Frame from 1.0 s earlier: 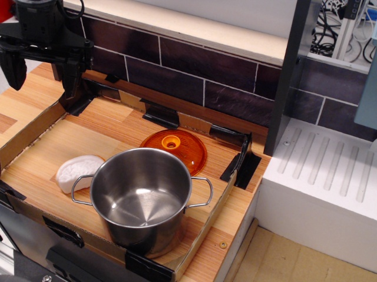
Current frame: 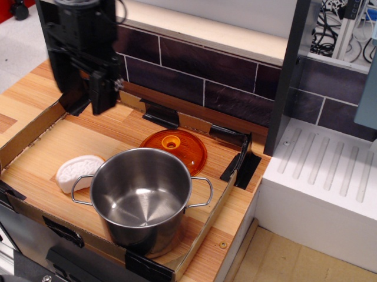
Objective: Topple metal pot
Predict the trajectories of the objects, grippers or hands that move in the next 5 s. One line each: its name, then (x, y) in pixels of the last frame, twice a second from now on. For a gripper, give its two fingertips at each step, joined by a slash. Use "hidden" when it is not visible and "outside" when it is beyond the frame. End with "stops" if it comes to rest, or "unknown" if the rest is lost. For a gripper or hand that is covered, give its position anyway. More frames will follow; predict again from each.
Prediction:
metal pot: (142, 202) (142, 202) (142, 202) (145, 202) (161, 200) (156, 189) (157, 179) (155, 164) (140, 172) (141, 182) (147, 188)
black robot gripper: (67, 94)/(101, 113) (117, 107)/(140, 136) (135, 126)/(154, 160) (143, 144)/(155, 170) (148, 159)/(152, 165) (144, 154)/(147, 160) (145, 153)/(147, 160) (141, 144)/(142, 152) (128, 160)/(128, 168) (129, 178)/(129, 188) (132, 192)/(133, 203)

